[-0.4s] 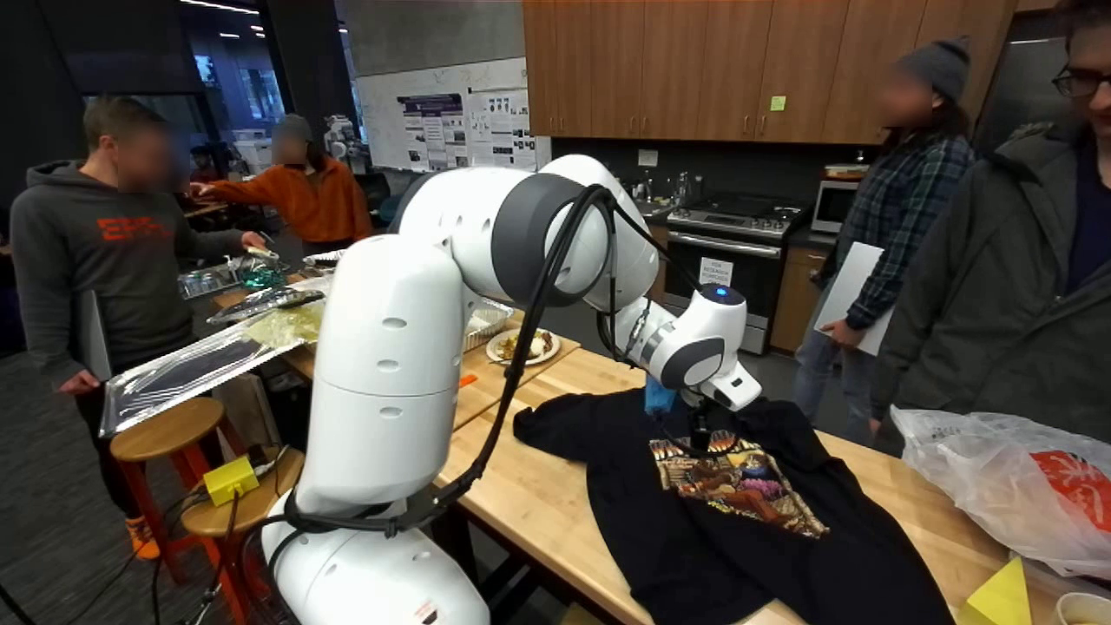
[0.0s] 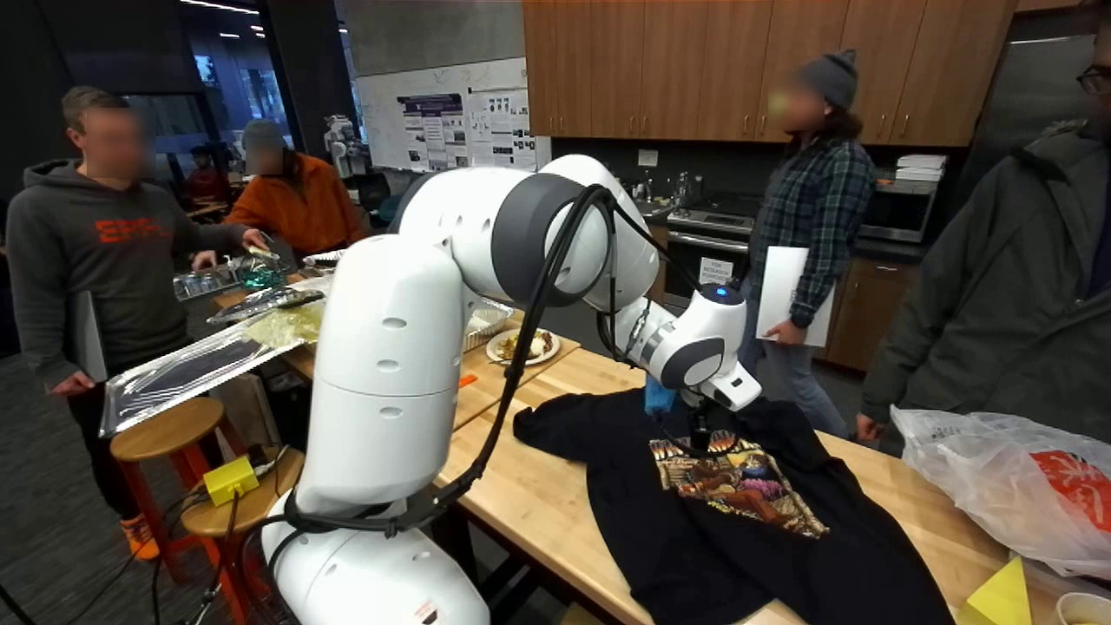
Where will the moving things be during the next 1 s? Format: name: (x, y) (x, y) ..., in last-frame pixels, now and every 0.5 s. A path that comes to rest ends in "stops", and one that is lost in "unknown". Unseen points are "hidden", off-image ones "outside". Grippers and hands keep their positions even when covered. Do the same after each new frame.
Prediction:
silver laptop: (793, 295) (684, 283) hidden
dark gray laptop: (83, 337) (21, 361) hidden

